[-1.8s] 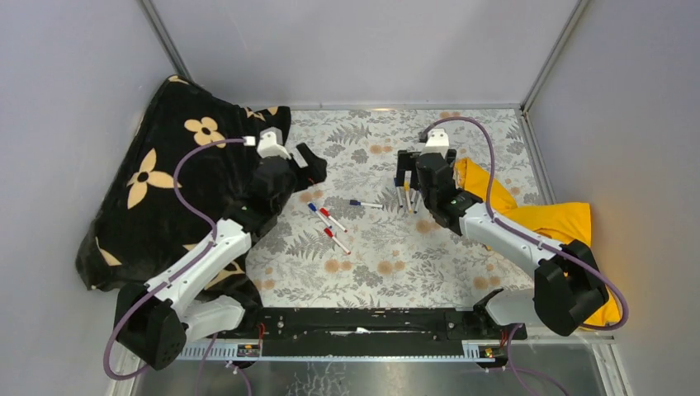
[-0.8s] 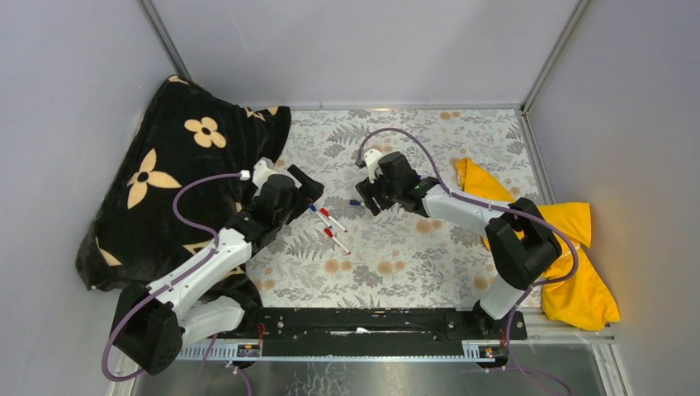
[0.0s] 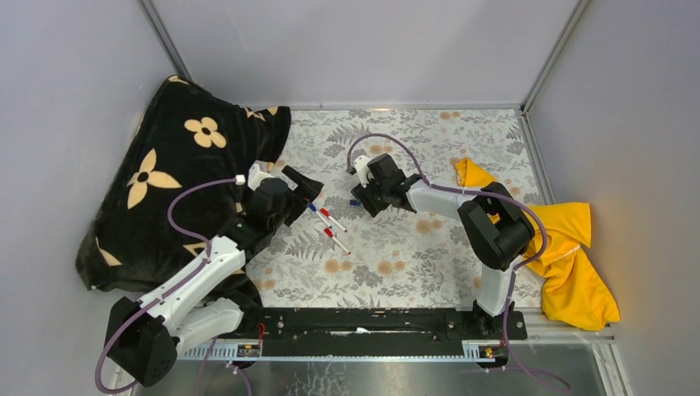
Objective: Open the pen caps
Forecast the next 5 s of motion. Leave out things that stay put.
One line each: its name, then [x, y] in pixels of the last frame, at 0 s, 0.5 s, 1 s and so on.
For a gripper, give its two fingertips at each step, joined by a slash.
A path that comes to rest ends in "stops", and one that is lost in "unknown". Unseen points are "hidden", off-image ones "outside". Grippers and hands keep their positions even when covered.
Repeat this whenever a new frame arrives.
white marker pen: [368, 205] [368, 205] [369, 203] [367, 199] [361, 199] [354, 199] stops
blue pen cap: [354, 202] [354, 202] [356, 198] [356, 192] [350, 190] [344, 190] stops
robot's left gripper: [303, 205]/[321, 185] [303, 205]/[321, 185] [304, 205]/[321, 185] [303, 207]/[318, 184] [324, 199]/[337, 179] [334, 193]/[343, 179] [337, 189]/[344, 180] [336, 191]/[344, 181] [338, 189]/[342, 183] stops
robot's right gripper: [366, 208]/[377, 197] [368, 209]/[375, 201] [370, 205]/[372, 203] [371, 207]/[371, 207] [362, 202]/[362, 202] [357, 202]/[357, 202] [356, 202]/[356, 202] stops

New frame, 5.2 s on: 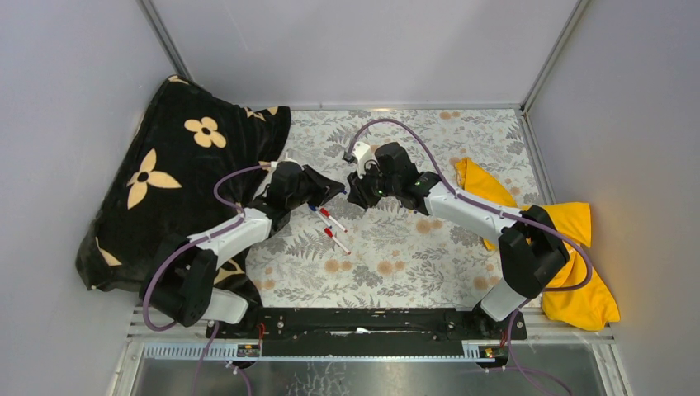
white marker pen: [352, 199] [352, 200] [353, 199] [354, 198] [353, 196] [350, 194] [347, 194] [344, 194] [358, 200] [377, 202] [377, 188]
blue pen cap: [341, 190] [342, 191] [343, 190] [345, 189] [343, 187] [340, 186] [336, 186] [333, 187] [313, 181] [295, 174] [302, 174]
robot's left gripper: [342, 188]/[343, 186] [343, 189]/[344, 187] [344, 188]/[346, 186] [344, 187]/[346, 186] [341, 185]/[342, 183] [337, 183]/[338, 181] [331, 182]/[332, 180] [329, 182]/[329, 180] [307, 173]/[307, 171] [285, 172]/[286, 170] [298, 170]/[299, 168]
robot's right gripper: [348, 200]/[351, 195] [346, 198]/[348, 195] [346, 200]/[348, 197] [348, 198]/[348, 198] [347, 197]/[347, 197] [344, 194]/[344, 194] [341, 193]/[341, 193] [340, 193]/[340, 193] [350, 200]/[350, 200] [364, 206]/[364, 206] [363, 183]/[363, 183]

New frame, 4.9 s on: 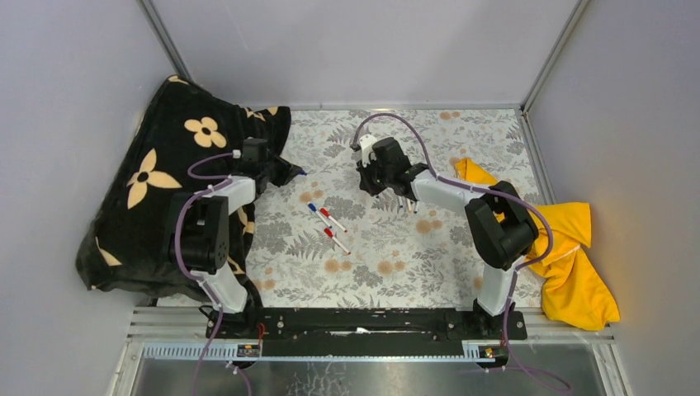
white marker pen: [375, 191] [385, 167] [402, 155] [406, 156] [406, 156] [409, 155] [411, 155] [412, 156] [412, 156] [412, 156] hidden
robot's left gripper: [298, 170]/[299, 168] [300, 181]/[304, 175] [298, 179]/[306, 169] [298, 179]/[306, 168] [298, 179]/[306, 168] [297, 177]/[306, 165] [298, 180]/[306, 169] [298, 180]/[307, 169] [299, 179]/[307, 167] [299, 174]/[308, 162] [302, 176]/[318, 156]
robot's right gripper: [362, 185]/[362, 185] [372, 158]/[372, 158] [395, 148]/[398, 147] [395, 145]/[400, 144] [404, 150]/[408, 149] [406, 147]/[407, 147] [402, 142]/[404, 141] [399, 150]/[406, 150] [399, 150]/[408, 149] [403, 152]/[413, 150] [395, 173]/[406, 170]

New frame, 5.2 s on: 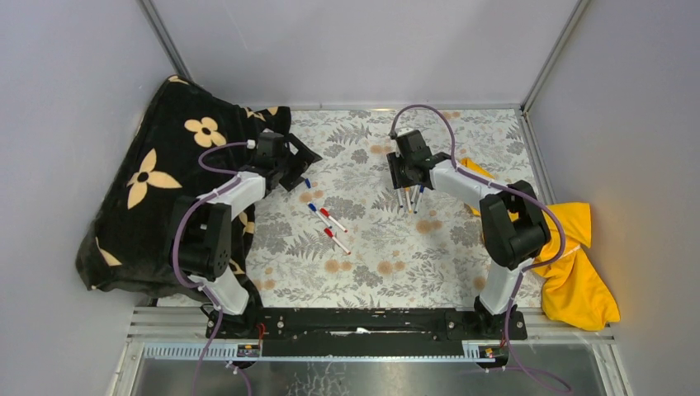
white marker pen: [399, 195] [399, 195] [399, 195] [387, 194] [365, 194] [359, 193] stops
robot's left gripper: [303, 177]/[319, 158] [306, 179]/[323, 159] [307, 179]/[323, 160] [322, 177]/[338, 159] [340, 181]/[356, 166] [345, 182]/[357, 171] [344, 176]/[352, 168] [345, 174]/[351, 167] [346, 173]/[349, 171] stops
robot's right gripper: [394, 182]/[405, 180] [394, 193]/[403, 191] [397, 194]/[397, 194] [387, 196]/[387, 196] [363, 195]/[363, 195] [358, 194]/[358, 194] [356, 192]/[356, 192] [354, 191]/[354, 191] [353, 191]/[353, 191] [353, 192]/[355, 191] [349, 185]/[353, 183]

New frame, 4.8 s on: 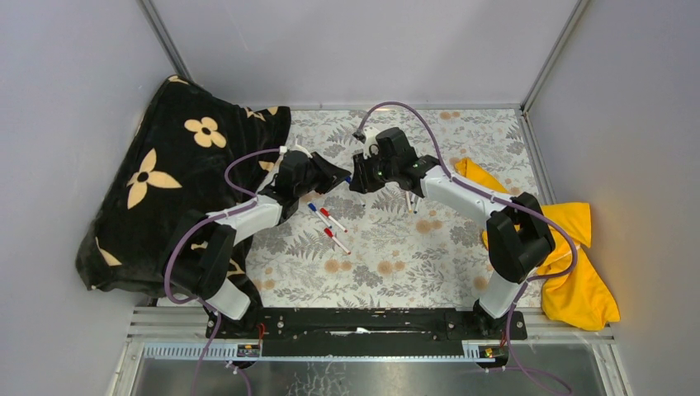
white marker pen: [355, 191] [356, 191] [357, 190] [357, 190] [357, 189] [357, 188] [357, 187] [368, 204] [366, 200] [360, 194] [354, 185]
blue pen cap: [348, 179] [348, 179] [348, 178] [350, 179] [347, 178] [347, 177] [345, 177] [356, 195] [354, 189] [348, 184] [342, 176]
robot's left gripper: [348, 174]/[349, 173] [348, 174]/[349, 173] [348, 171]/[350, 170] [347, 171]/[348, 170] [344, 172]/[345, 171] [343, 170]/[344, 168] [342, 170]/[343, 168] [298, 152]/[298, 152] [304, 165]/[310, 148] [328, 176]/[338, 157] [339, 179]/[347, 163]
robot's right gripper: [350, 188]/[354, 186] [348, 185]/[352, 183] [349, 186]/[351, 185] [351, 187]/[351, 187] [350, 188]/[350, 188] [350, 185]/[350, 185] [351, 185]/[351, 185] [364, 206]/[364, 206] [359, 195]/[359, 195] [353, 190]/[353, 190] [347, 182]/[347, 182]

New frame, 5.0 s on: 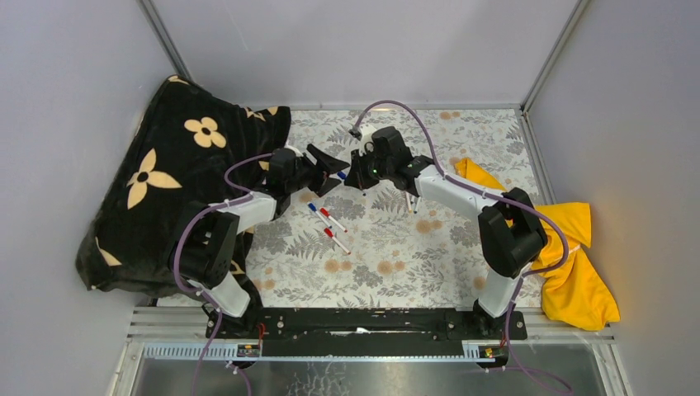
white marker pen: [353, 185] [352, 184] [351, 182] [351, 183] [370, 197] [378, 183] [389, 158] [399, 157] stops
blue pen cap: [341, 175] [341, 175] hidden hidden [291, 151] [298, 165] [301, 184] stops
robot's left gripper: [340, 179]/[348, 163] [346, 175]/[348, 170] [345, 168]/[345, 168] [336, 166]/[336, 166] [291, 149]/[291, 149] [299, 160]/[299, 160] [297, 186]/[300, 182] [296, 188]/[300, 182] [291, 179]/[296, 171] [293, 178]/[299, 170] [294, 177]/[305, 159]
robot's right gripper: [346, 182]/[346, 182] [345, 181]/[345, 181] [344, 177]/[344, 177] [340, 177]/[340, 177] [362, 197]/[362, 197] [365, 172]/[365, 172] [384, 150]/[384, 150] [393, 154]/[393, 154] [397, 153]/[400, 152] [395, 153]/[401, 151] [394, 148]/[404, 145]

